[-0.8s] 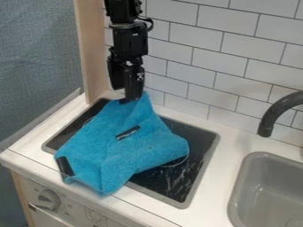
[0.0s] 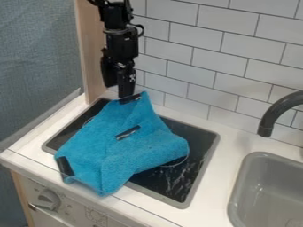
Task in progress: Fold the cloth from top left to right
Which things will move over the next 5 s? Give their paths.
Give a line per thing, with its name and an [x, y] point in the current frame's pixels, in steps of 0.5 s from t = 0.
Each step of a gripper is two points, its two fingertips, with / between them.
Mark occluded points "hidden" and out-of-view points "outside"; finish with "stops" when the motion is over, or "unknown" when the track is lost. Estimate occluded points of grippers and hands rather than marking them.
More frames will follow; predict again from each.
blue cloth: [119, 144] [119, 144] [119, 144] [119, 144] [118, 143] [117, 141] [115, 138] [113, 135] [112, 136] [113, 148] [113, 150]
black robot gripper: [126, 97]/[110, 86] [126, 98]/[112, 85] [127, 104]/[115, 94] [126, 109]/[114, 99] [124, 111]/[115, 102] [122, 109]/[119, 104] [116, 100]/[114, 97] [110, 92]/[108, 89] [107, 95]/[105, 92] [120, 128]/[118, 125] [127, 140]/[125, 137]

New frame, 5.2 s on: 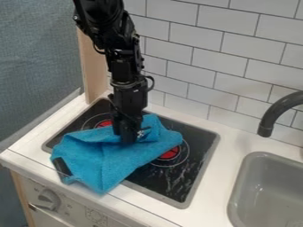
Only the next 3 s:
black robot gripper: [129, 143]/[126, 139] [136, 144]/[120, 130] [142, 109]/[122, 97] [142, 103]/[123, 90] stops

